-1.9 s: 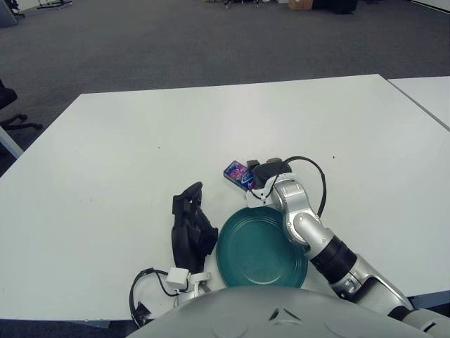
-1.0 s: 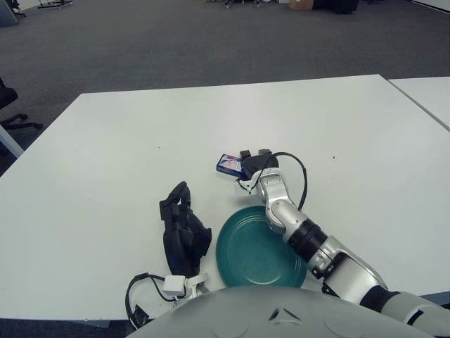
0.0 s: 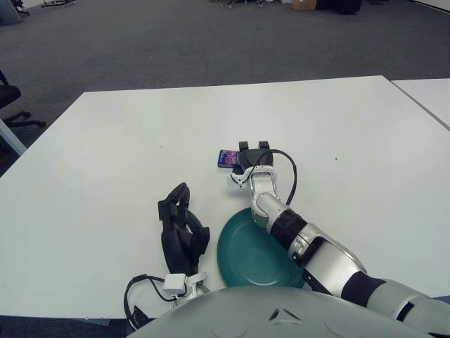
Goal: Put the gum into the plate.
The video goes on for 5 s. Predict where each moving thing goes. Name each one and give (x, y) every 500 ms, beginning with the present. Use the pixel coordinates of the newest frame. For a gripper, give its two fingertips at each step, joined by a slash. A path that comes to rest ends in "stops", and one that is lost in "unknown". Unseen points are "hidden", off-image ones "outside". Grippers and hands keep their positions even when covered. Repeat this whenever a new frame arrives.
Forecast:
blue gum pack: (236, 160) (234, 160) (238, 159) (251, 157) (252, 172) (240, 197) (237, 200) stops
right gripper: (236, 172)/(243, 151) (236, 172)/(240, 149) (241, 172)/(243, 147) (255, 171)/(253, 146) (265, 176)/(263, 157) (270, 192)/(268, 183) (274, 211)/(270, 205) (279, 224)/(276, 219) (279, 225)/(276, 220) (274, 216)/(269, 205) (269, 206)/(257, 184)

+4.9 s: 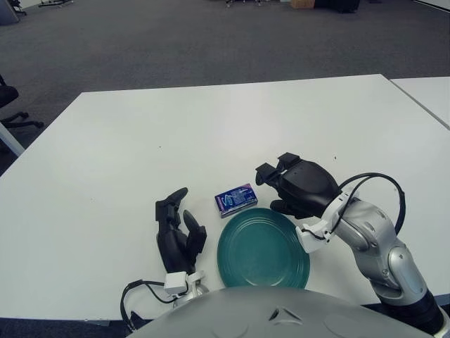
left gripper: (186, 210)/(187, 188) (187, 210)/(186, 187) (188, 209)/(185, 185) (188, 209)/(185, 184) (188, 210)/(185, 183) (188, 210)/(186, 182) (189, 210)/(187, 179) (190, 211)/(185, 177) (188, 211)/(181, 177) (187, 211)/(177, 177) (186, 211)/(174, 177)
right gripper: (270, 205)/(259, 184) (264, 210)/(252, 186) (257, 214)/(246, 188) (253, 216)/(242, 188) (251, 213)/(242, 186) (250, 210)/(242, 184) (248, 208)/(241, 183) (249, 208)/(240, 180) (249, 207)/(240, 181) (248, 209)/(240, 181) (247, 210)/(240, 182)

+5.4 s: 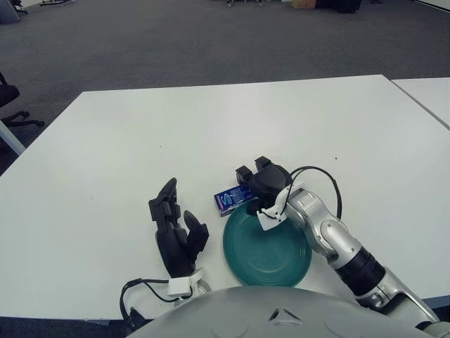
left gripper: (186, 211)/(175, 178) (186, 211)/(181, 181) (187, 210)/(182, 181) (188, 209)/(183, 180) (192, 209)/(187, 179) (211, 200)/(202, 173) (217, 195)/(205, 164) (209, 201)/(201, 166) (200, 209)/(198, 169) (192, 215)/(197, 172) (184, 220)/(195, 174)
right gripper: (247, 211)/(241, 183) (246, 213)/(240, 187) (246, 213)/(239, 186) (248, 211)/(239, 184) (249, 203)/(236, 175) (247, 193)/(231, 163) (247, 183)/(234, 150) (268, 181)/(260, 146) (285, 181)/(282, 145) (291, 180)/(291, 145) (297, 179)/(300, 146)

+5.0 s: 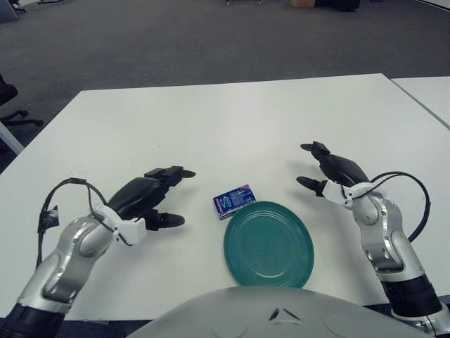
left gripper: (184, 220)/(195, 174) (190, 221)/(199, 174) (195, 222)/(201, 175) (201, 221)/(200, 178) (206, 221)/(199, 182) (210, 222)/(202, 184) (212, 227)/(205, 187) (214, 234)/(208, 192) (217, 237)/(210, 194) (218, 236)/(210, 191) (218, 233)/(209, 187)
right gripper: (297, 179)/(300, 146) (292, 183)/(296, 151) (288, 186)/(292, 156) (284, 186)/(288, 156) (280, 186)/(285, 156) (281, 184)/(287, 155) (283, 182)/(291, 154) (283, 181)/(292, 153) (284, 181)/(294, 153) (284, 181)/(295, 155) (283, 183)/(294, 157)

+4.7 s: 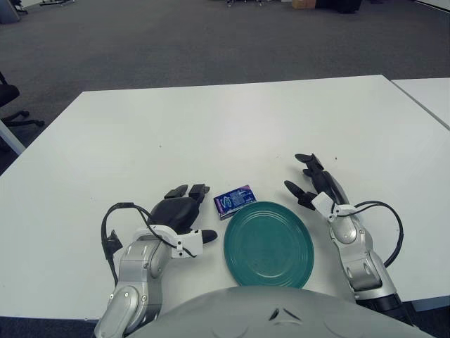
blue gum pack: (235, 202) (235, 202) (235, 202) (235, 202) (235, 202) (235, 202) (236, 202) (236, 201) (237, 197) (238, 193) (231, 189)
teal plate: (269, 246) (269, 246) (269, 246) (269, 246) (269, 246) (271, 247) (280, 250) (288, 253) (293, 255) (297, 258) (297, 258)
left gripper: (217, 234)/(210, 189) (218, 232)/(209, 187) (218, 228)/(210, 183) (217, 227)/(210, 182) (217, 226)/(211, 182) (221, 224)/(215, 182) (234, 225)/(227, 184) (245, 223)/(238, 186) (248, 214)/(241, 182) (250, 205)/(245, 178) (244, 203)/(242, 174)
right gripper: (285, 182)/(295, 156) (283, 184)/(294, 158) (277, 185)/(290, 159) (270, 185)/(283, 159) (264, 186)/(277, 160) (266, 188)/(279, 162) (283, 185)/(298, 162) (298, 184)/(314, 163) (307, 185)/(324, 166) (316, 187)/(335, 169) (329, 189)/(346, 173)

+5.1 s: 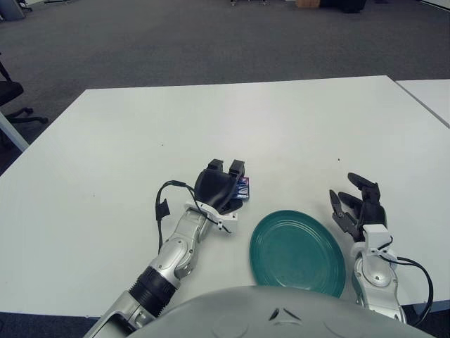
blue gum pack: (231, 189) (225, 192) (231, 177) (264, 213) (275, 242) (279, 265) (285, 268) (291, 266) (296, 257) stops
left gripper: (243, 203)/(241, 174) (235, 207)/(236, 177) (240, 196)/(245, 161) (266, 237)/(285, 200) (272, 265)/(300, 233) (271, 285)/(305, 261) (277, 286)/(310, 263) (283, 281)/(315, 257) (289, 270)/(323, 241) (290, 274)/(332, 230) (288, 277)/(339, 225)
right gripper: (330, 189)/(348, 174) (335, 191)/(353, 174) (337, 191)/(355, 175) (338, 191)/(356, 175) (337, 190)/(354, 174) (334, 189)/(351, 174) (328, 190)/(345, 175) (319, 190)/(335, 175) (316, 190)/(332, 175) (321, 189)/(336, 176) (321, 189)/(336, 177)

